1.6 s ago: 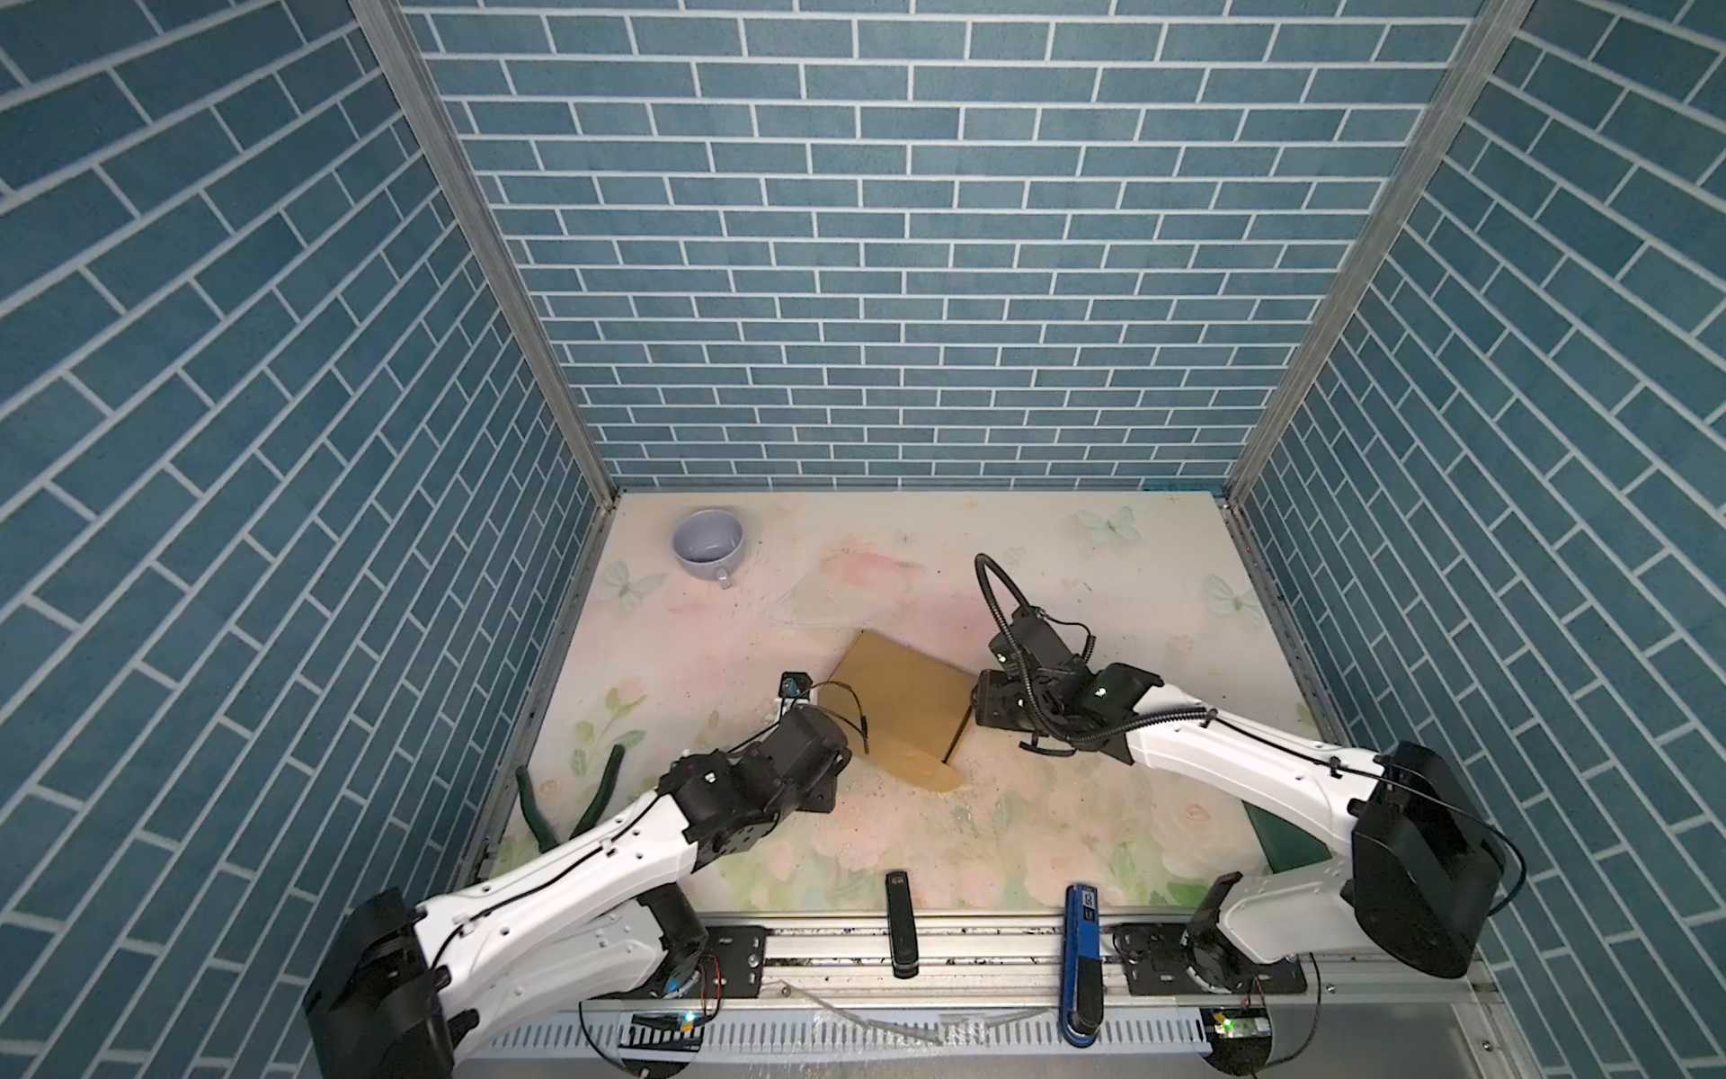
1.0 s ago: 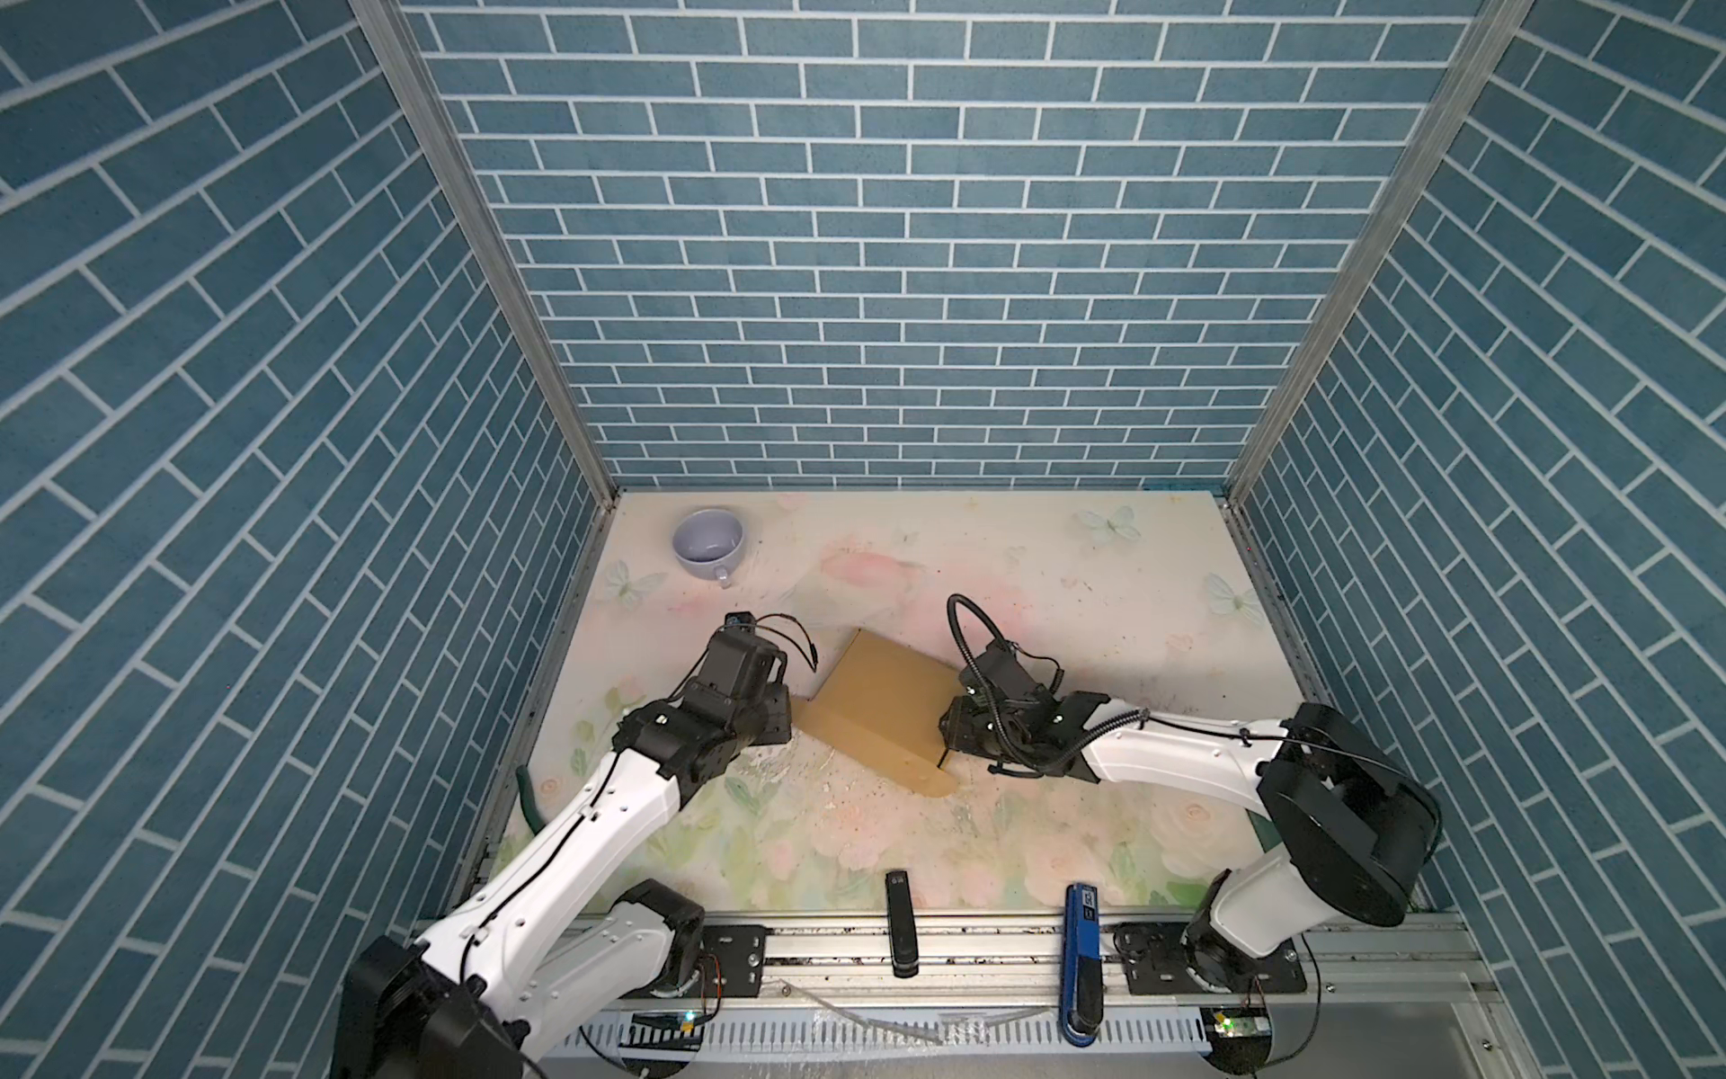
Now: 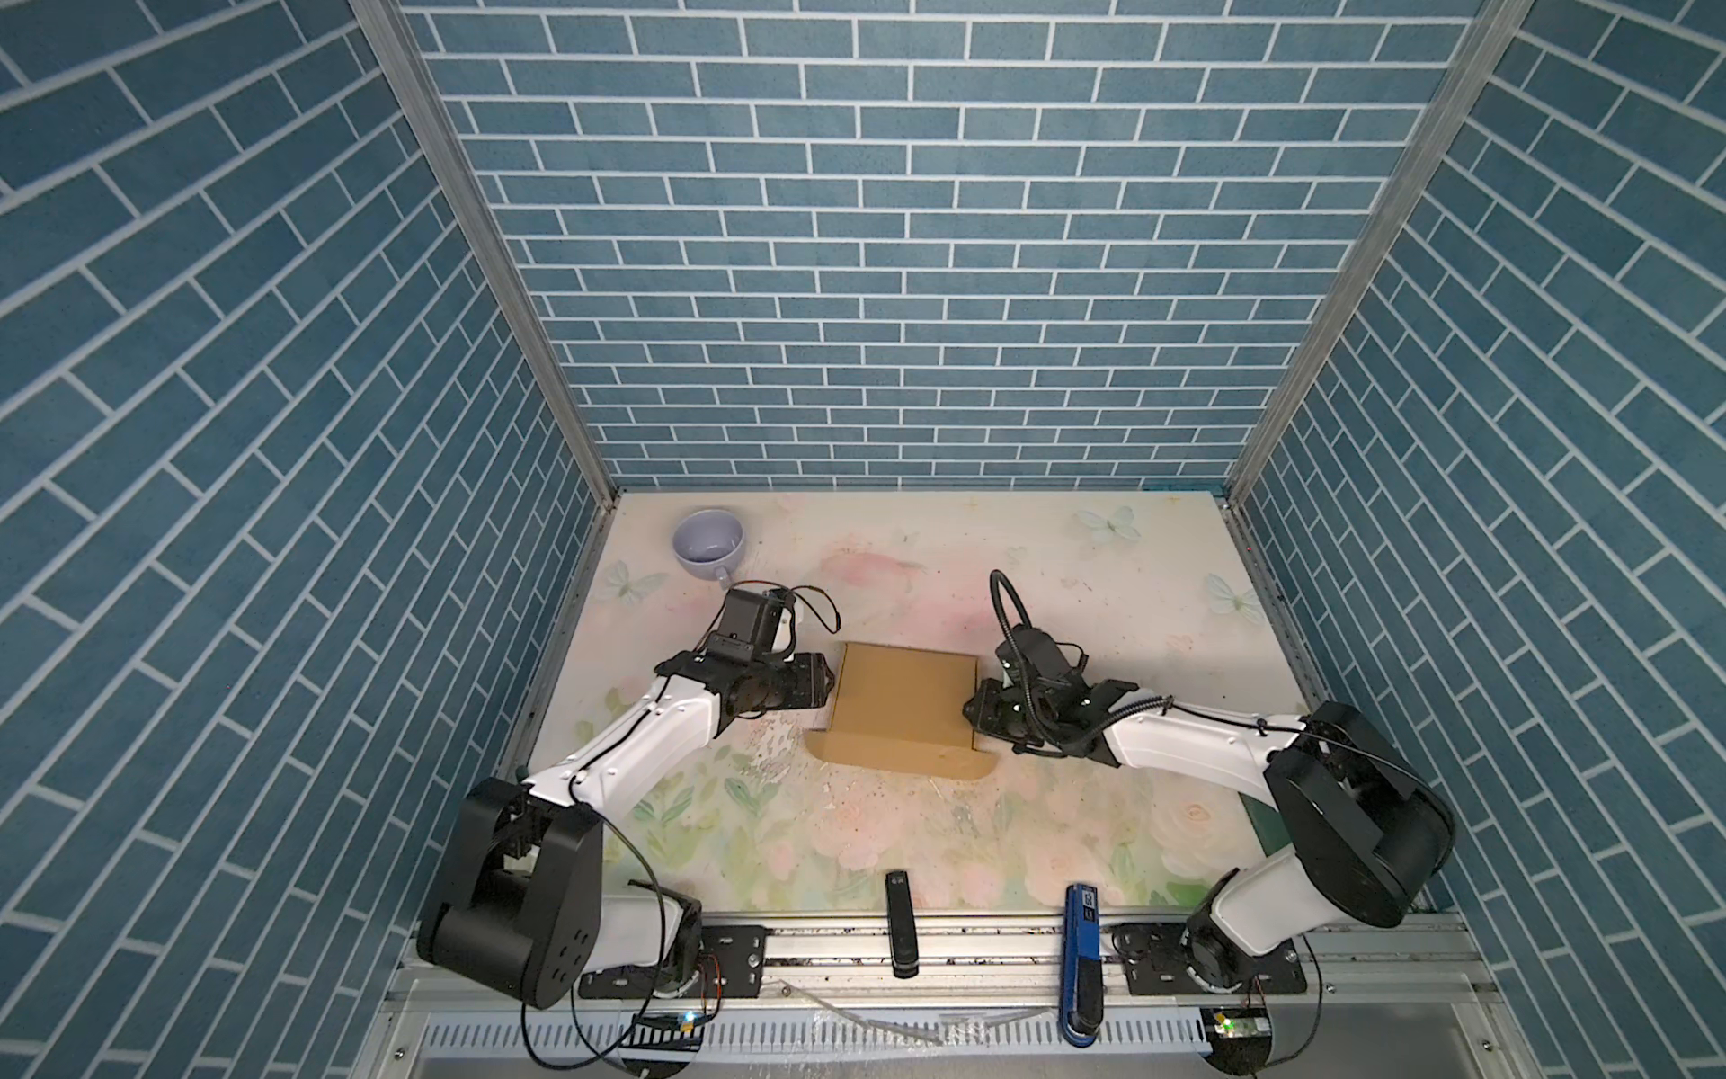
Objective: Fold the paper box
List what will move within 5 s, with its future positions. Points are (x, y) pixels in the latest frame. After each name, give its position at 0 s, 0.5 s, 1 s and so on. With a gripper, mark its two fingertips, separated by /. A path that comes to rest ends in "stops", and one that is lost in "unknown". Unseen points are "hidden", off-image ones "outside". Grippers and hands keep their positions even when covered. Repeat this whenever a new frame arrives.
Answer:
robot's left gripper: (799, 682)/(833, 680) (819, 697)/(842, 694) (826, 701)/(843, 699) stops

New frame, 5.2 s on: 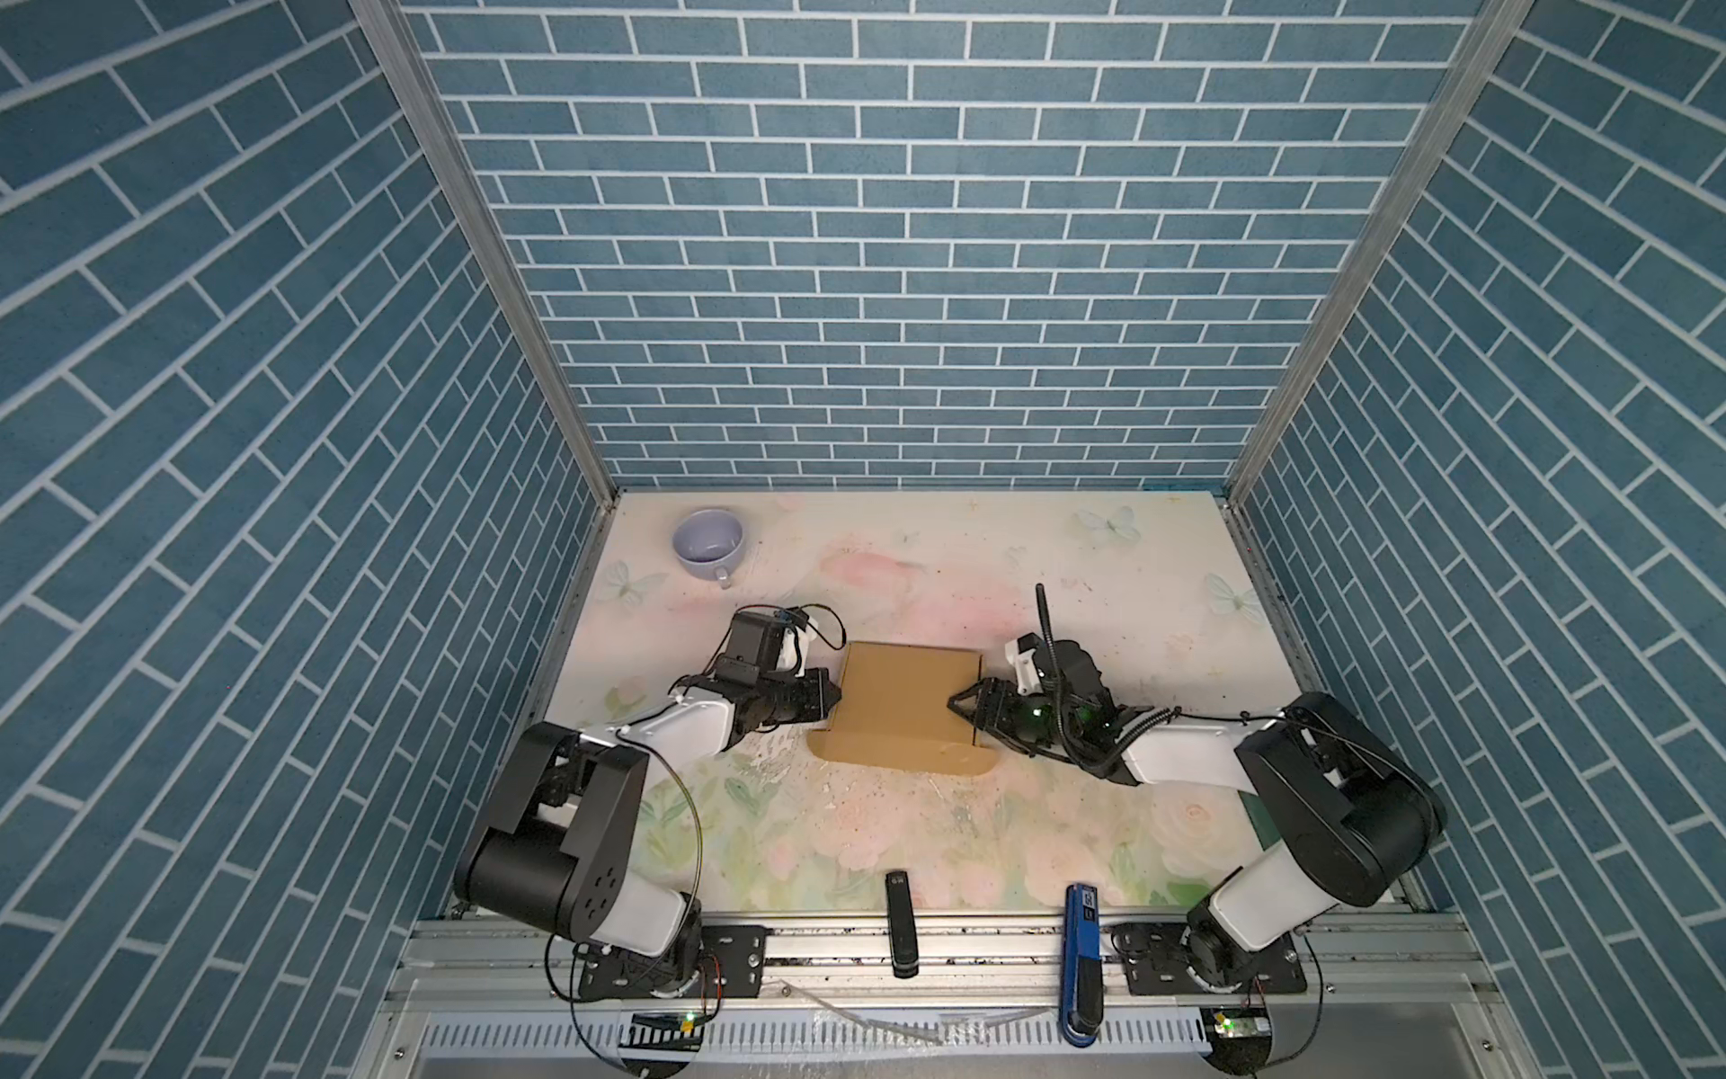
brown paper box: (906, 707) (901, 697) (898, 688) (894, 682) (893, 674) (906, 659) (943, 647) (966, 633) (961, 609) (955, 596) (953, 596)
robot's left gripper: (833, 696)/(838, 696) (831, 695)/(836, 695) (829, 694)/(833, 693) (824, 691)/(828, 690) (820, 691)/(831, 690) (793, 615)/(834, 610) (773, 597)/(831, 590) (815, 621)/(858, 611) (852, 588)/(876, 575) (881, 575)/(891, 560) (899, 564)/(904, 551)
robot's right gripper: (952, 702)/(978, 719) (933, 687)/(954, 703) (923, 678)/(942, 694) (909, 666)/(923, 680) (912, 668)/(925, 679) (924, 648)/(936, 659) (976, 629)/(988, 638) (998, 614)/(1007, 622) (992, 592)/(998, 600) (987, 580)/(991, 587) (986, 579)/(990, 585)

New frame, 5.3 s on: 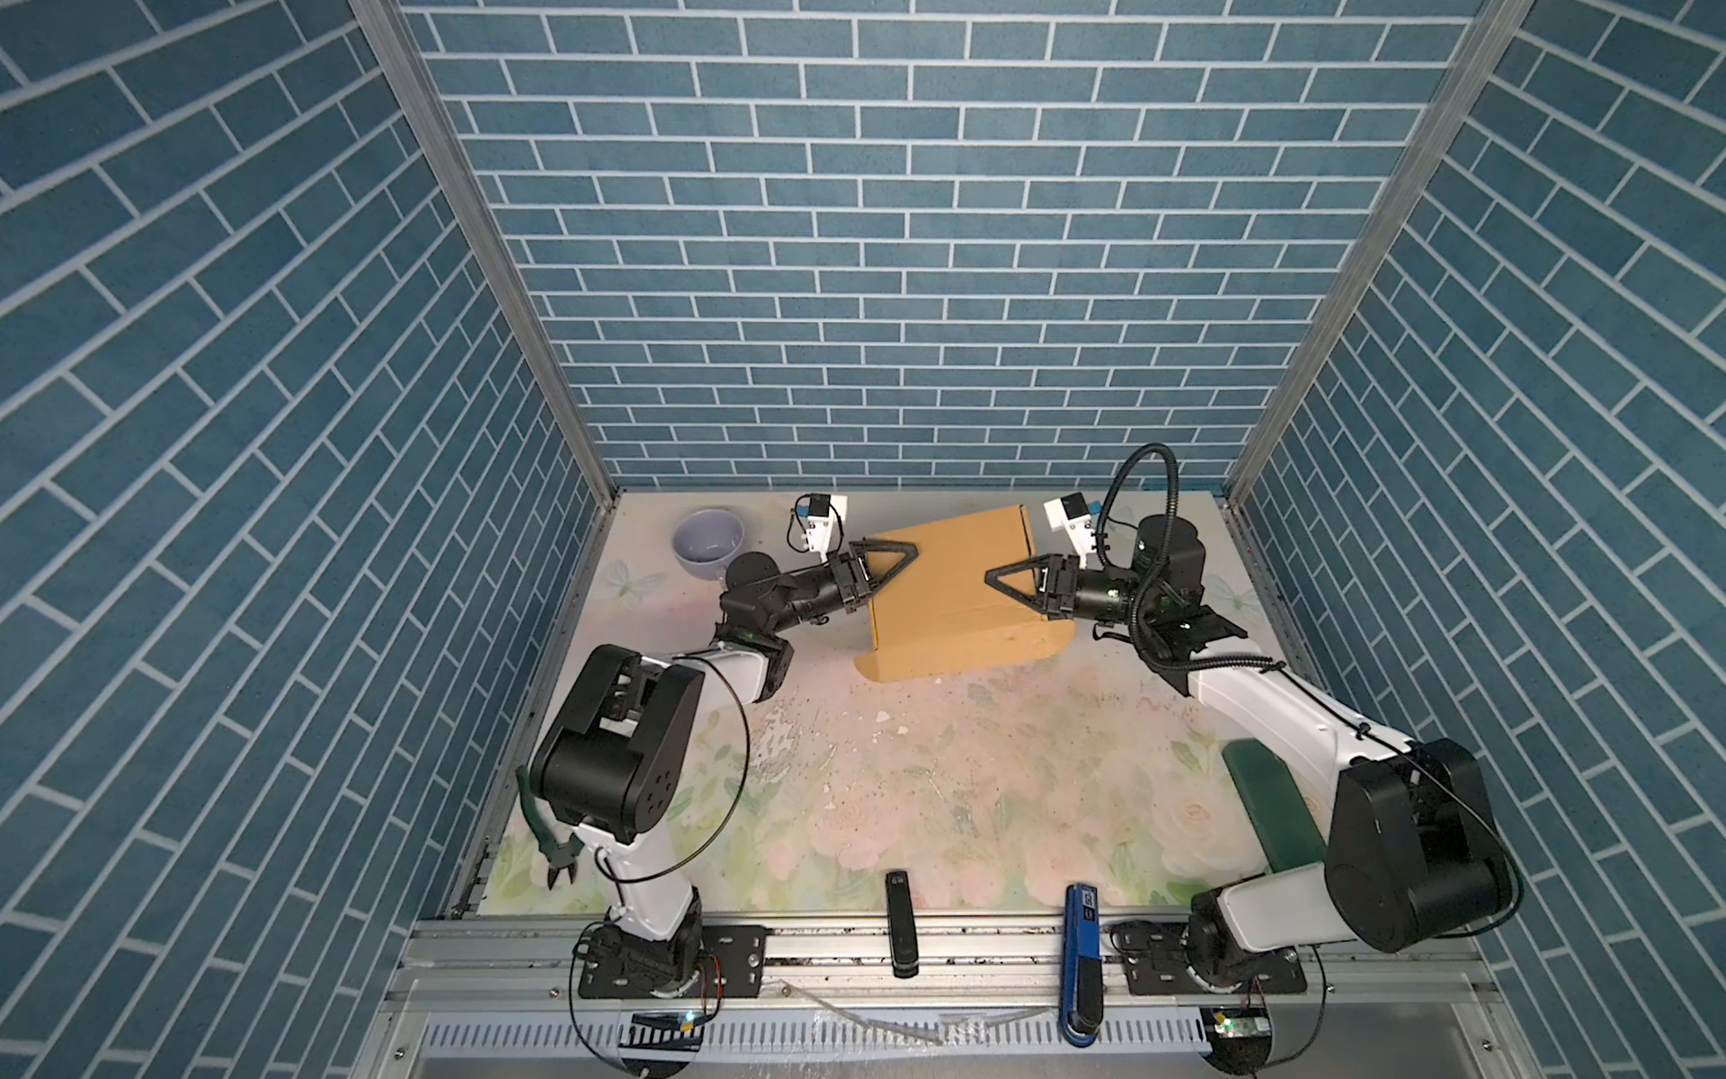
brown paper box: (955, 593) (955, 591) (957, 585) (957, 583) (949, 577) (920, 566) (911, 566) (911, 568) (919, 590) (921, 626) (921, 650)
robot's left gripper: (912, 562)/(915, 551) (914, 562)/(915, 552) (914, 555)/(914, 547) (915, 547)/(914, 541) (903, 542)/(902, 535) (875, 539)/(873, 527) (868, 555)/(866, 535) (862, 576)/(861, 550) (870, 606)/(870, 579) (870, 633)/(871, 606) (867, 647)/(875, 619)
robot's right gripper: (986, 576)/(990, 583) (987, 576)/(990, 582) (988, 573)/(990, 579) (992, 567)/(998, 578) (1016, 561)/(1023, 573) (1045, 567)/(1062, 569) (1071, 587)/(1105, 570) (1052, 624)/(1080, 596) (1024, 648)/(1045, 610) (1014, 662)/(1033, 625) (1009, 678)/(1026, 639)

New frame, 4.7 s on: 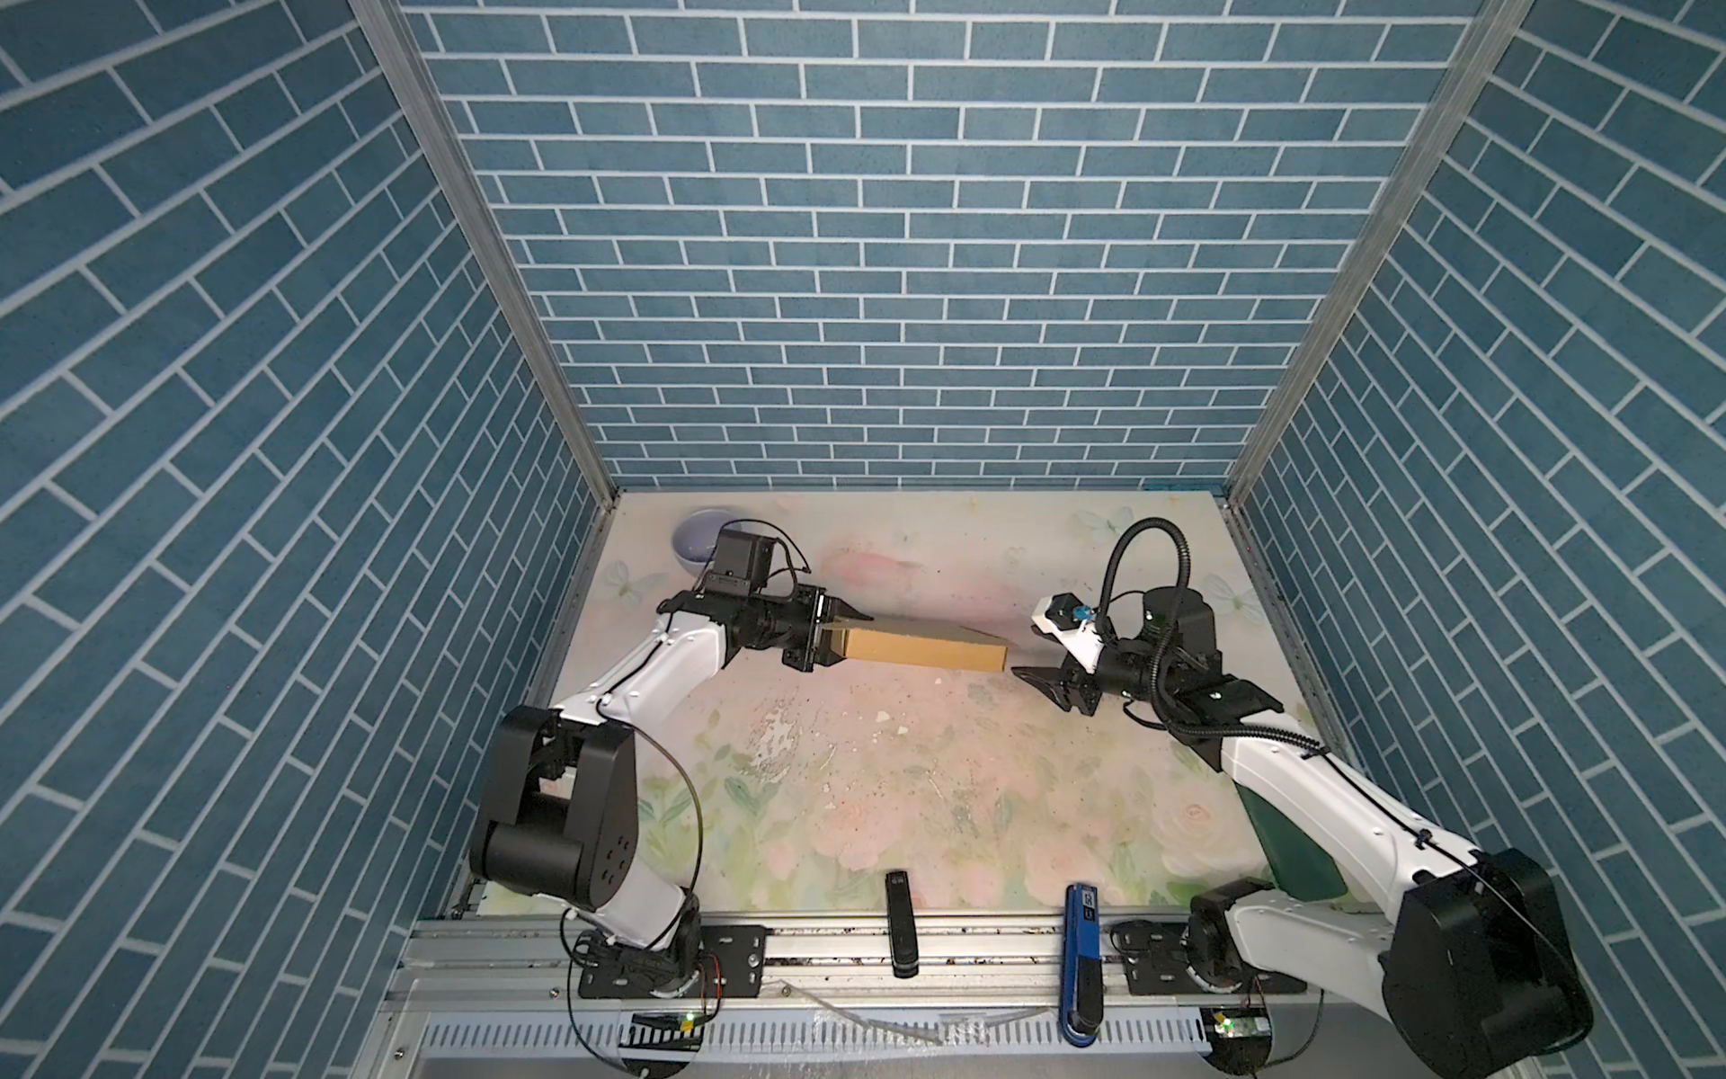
brown paper box: (920, 645) (922, 653) (922, 652) (922, 647) (922, 644) (922, 642) (925, 642) (932, 649) (940, 666) (944, 689) (935, 697)
robot's left gripper: (867, 646)/(871, 618) (866, 647)/(876, 620) (868, 646)/(879, 620) (870, 640)/(880, 614) (871, 635)/(880, 608) (870, 634)/(879, 607) (871, 636)/(882, 604) (851, 629)/(863, 585) (783, 575)/(803, 538) (755, 576)/(789, 555) (784, 599)/(819, 597)
robot's right gripper: (1013, 669)/(1031, 632) (1006, 694)/(1019, 651) (998, 709)/(1010, 664) (965, 693)/(981, 649) (953, 680)/(969, 640) (954, 673)/(966, 643) (955, 673)/(966, 646) (961, 678)/(972, 652) (974, 700)/(984, 675) (978, 719)/(989, 695) (969, 719)/(980, 696)

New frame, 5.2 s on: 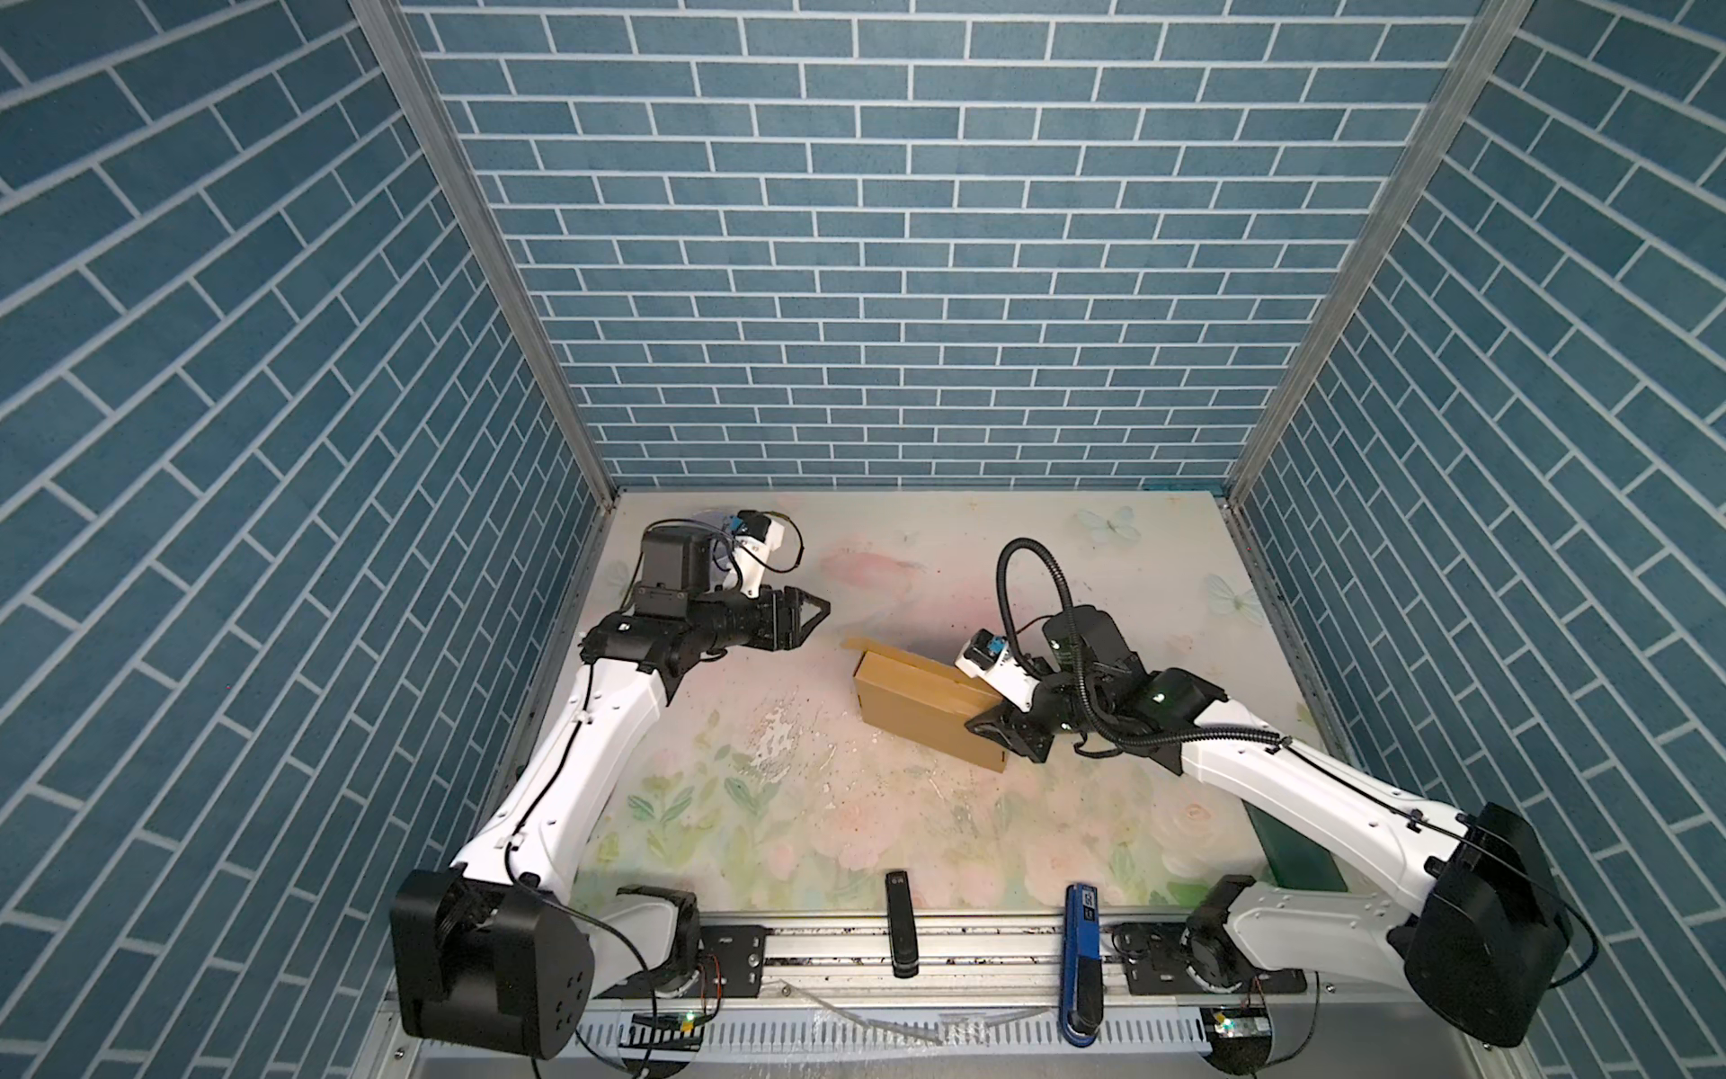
robot's left gripper: (794, 602)/(828, 607) (817, 628)/(848, 640) (825, 640)/(852, 655) (833, 641)/(856, 655) (850, 648)/(869, 659) (854, 648)/(867, 657) (855, 649)/(865, 655) (863, 653)/(869, 657) stops

